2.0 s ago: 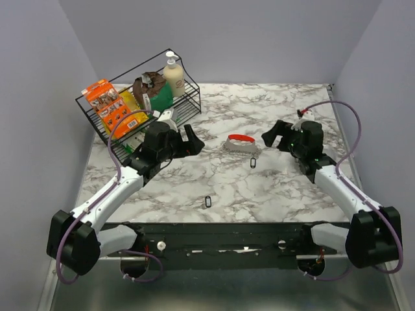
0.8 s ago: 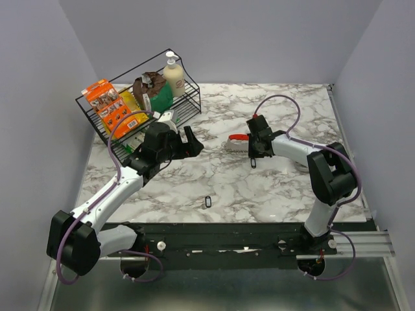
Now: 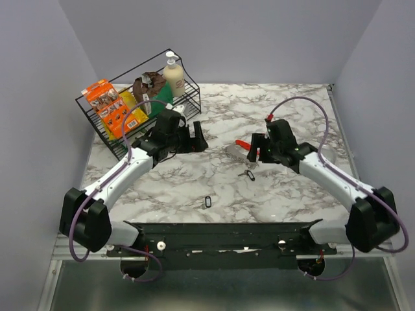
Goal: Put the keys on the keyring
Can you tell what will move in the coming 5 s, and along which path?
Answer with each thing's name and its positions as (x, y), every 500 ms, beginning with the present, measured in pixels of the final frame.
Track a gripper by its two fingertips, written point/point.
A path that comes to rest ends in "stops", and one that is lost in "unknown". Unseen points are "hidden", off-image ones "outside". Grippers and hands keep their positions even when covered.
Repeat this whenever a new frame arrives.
robot's left gripper: (189, 146)/(207, 145) (186, 164)/(204, 162) (192, 151)/(210, 149) (211, 148)/(227, 147) (216, 151)/(231, 151) (216, 151)/(231, 151) (220, 151)/(230, 151) (221, 148)/(227, 148) (223, 148)/(226, 148) (225, 145)/(226, 146) (225, 149)/(225, 149)
robot's right gripper: (248, 156)/(265, 157) (249, 162)/(268, 162) (245, 152)/(265, 152) (243, 150)/(262, 150) (244, 157)/(261, 159) (246, 158)/(260, 160) stops

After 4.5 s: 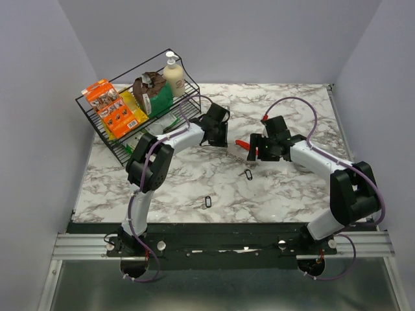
metal keyring holder with red handle: (243, 153) (241, 155) (239, 157) (237, 159) (236, 161) (235, 163) stops
robot's left gripper: (224, 146)/(226, 146) (225, 149)/(225, 149) (224, 155)/(224, 155) (225, 166)/(225, 166) (231, 174)/(231, 174) (232, 177)/(233, 177) (229, 162)/(240, 164) (204, 162)/(214, 160) (221, 184)/(229, 180) (227, 186)/(233, 181) (229, 184)/(234, 180)
robot's right gripper: (248, 159)/(263, 159) (247, 158)/(262, 159) (246, 162)/(261, 164) (241, 162)/(255, 164) (236, 157)/(250, 159) (233, 160)/(247, 161) (235, 152)/(249, 153) (239, 157)/(254, 157) stops

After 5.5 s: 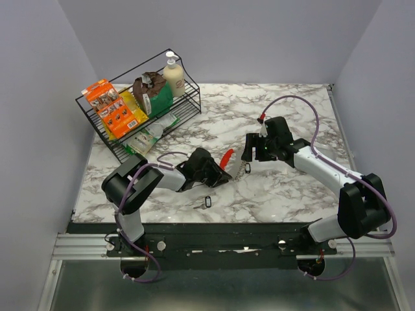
metal keyring holder with red handle: (233, 165) (237, 164) (237, 160) (233, 156) (226, 151) (227, 142) (239, 156) (243, 170) stops
key with black tag: (247, 168) (251, 173) (252, 178) (246, 179) (228, 172) (222, 156) (234, 167) (235, 186) stops
robot's left gripper: (227, 179)/(230, 176) (227, 173)/(227, 173) (219, 163)/(219, 163) (219, 149)/(219, 149) (217, 141)/(217, 141) (220, 133)/(220, 133) (230, 143)/(230, 143) (234, 153)/(234, 153) stops
robot's right gripper: (242, 158)/(257, 157) (242, 158)/(258, 157) (242, 158)/(258, 157) (241, 149)/(258, 148) (243, 142)/(260, 139) (243, 142)/(257, 131) (242, 149)/(251, 131) (243, 162)/(245, 139) (239, 159)/(238, 145) (238, 153)/(238, 149) (237, 151)/(237, 151)

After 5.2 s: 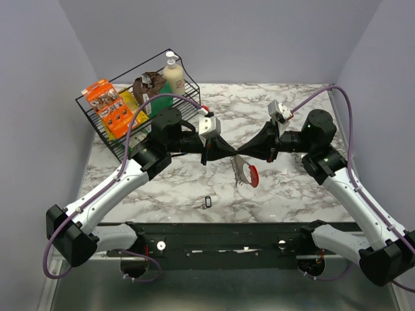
metal keyring holder with red handle: (244, 172) (235, 170) (236, 171) (240, 175) (234, 178) (240, 190) (250, 188) (245, 179) (245, 166) (246, 181) (246, 184)
key with black tag: (237, 185) (228, 175) (228, 176) (239, 182) (228, 177) (232, 196) (246, 193) (241, 179) hidden (260, 188) (261, 195)
robot's left gripper: (237, 152)/(237, 153) (228, 135)/(234, 157) (217, 124)/(224, 142) (218, 127)/(224, 145) (217, 129)/(224, 148) (218, 132)/(223, 152) (219, 133)/(224, 153) (219, 133)/(224, 153) (217, 133)/(223, 152) (215, 138)/(223, 155) (215, 146)/(224, 161)
robot's right gripper: (237, 151)/(237, 151) (238, 152)/(238, 152) (240, 155)/(240, 155) (239, 156)/(239, 156) (239, 170)/(239, 170) (247, 168)/(247, 168) (259, 174)/(259, 174) (243, 164)/(243, 164) (247, 158)/(247, 158) (252, 161)/(252, 161) (249, 164)/(249, 164)

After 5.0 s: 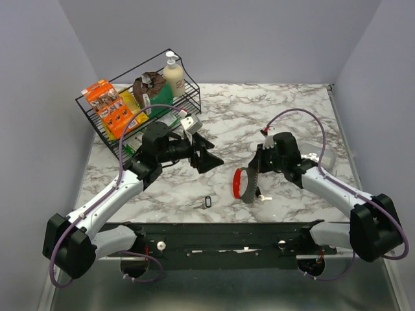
robot's left gripper: (215, 146)/(224, 161) (220, 152)/(228, 167) (219, 153)/(228, 167) (223, 148)/(236, 155) (218, 157)/(233, 152) (227, 160)/(240, 154) (229, 165)/(237, 162) (232, 169)/(239, 166) (236, 169)/(243, 167) (240, 170)/(246, 168) (240, 169)/(243, 168)
robot's right gripper: (249, 164)/(249, 164) (243, 167)/(243, 167) (235, 156)/(247, 157) (241, 147)/(256, 149) (256, 148)/(271, 152) (257, 150)/(272, 153) (255, 153)/(270, 156) stops

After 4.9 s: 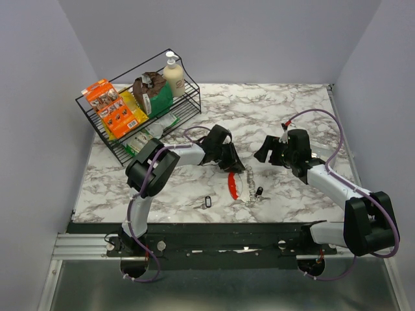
metal keyring holder with red handle: (242, 185) (242, 185) (241, 184) (240, 177) (240, 166) (241, 165) (242, 173) (247, 179) (248, 182) (247, 179) (248, 178)
key with black tag: (261, 194) (261, 194) (261, 194) (259, 191) (251, 183) (236, 182) (238, 188) (245, 198) (248, 204) stops
robot's left gripper: (240, 169)/(243, 168) (241, 166)/(241, 166) (240, 165)/(240, 165) (241, 154)/(241, 154) (242, 150)/(242, 150) (244, 158)/(244, 158) (246, 163)/(246, 163) (249, 168)/(249, 168) (248, 167)/(248, 167) (248, 166)/(248, 166) (238, 148)/(242, 161)
robot's right gripper: (255, 154)/(270, 157) (255, 155)/(270, 157) (255, 154)/(270, 156) (253, 150)/(266, 146) (251, 157)/(260, 146) (251, 167)/(255, 150) (252, 169)/(252, 154) (251, 166)/(250, 159) (250, 164)/(250, 161) (250, 163)/(250, 163) (251, 156)/(251, 156)

